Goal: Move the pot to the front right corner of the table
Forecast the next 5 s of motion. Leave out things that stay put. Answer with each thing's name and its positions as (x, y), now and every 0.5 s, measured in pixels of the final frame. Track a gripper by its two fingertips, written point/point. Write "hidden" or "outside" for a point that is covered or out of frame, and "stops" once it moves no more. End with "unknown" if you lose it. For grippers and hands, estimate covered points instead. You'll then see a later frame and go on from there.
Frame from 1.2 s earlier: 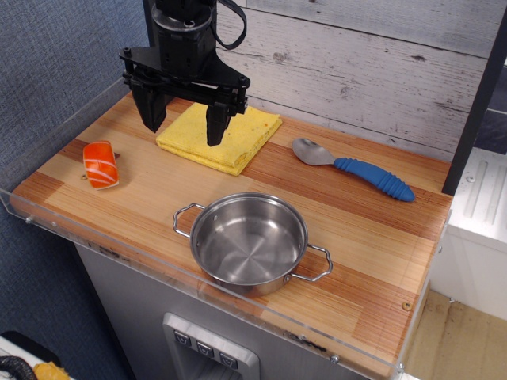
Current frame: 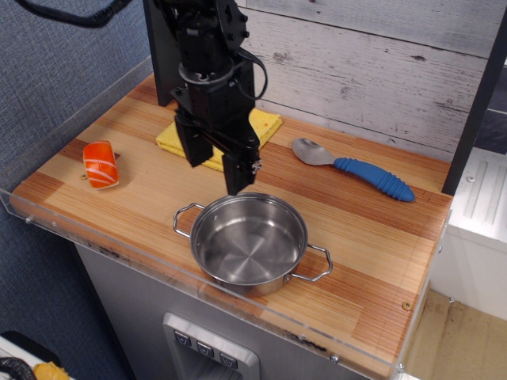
steel pot with two handles: (250, 245) (252, 244) (254, 243) (257, 242) (263, 235) (269, 227) (278, 218) (303, 226) (329, 246) (344, 267) (353, 281)
black robot gripper: (195, 166)/(234, 195) (203, 183)/(232, 205) (210, 200)/(230, 215) (218, 217)/(228, 225) (223, 215)/(231, 221) (228, 208)/(236, 214) (233, 206)/(240, 211) (248, 223)/(257, 226) (268, 248)/(279, 251) (280, 269)/(292, 272) (287, 281)/(299, 284)

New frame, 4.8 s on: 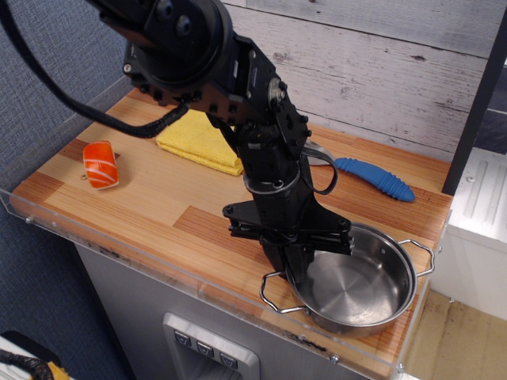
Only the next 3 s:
black robot gripper: (286, 279)/(298, 283) (283, 281)/(302, 285) (263, 271)/(311, 279) (256, 219)/(318, 240) (214, 183)/(275, 210) (140, 213)/(207, 237) (91, 251)/(165, 274)

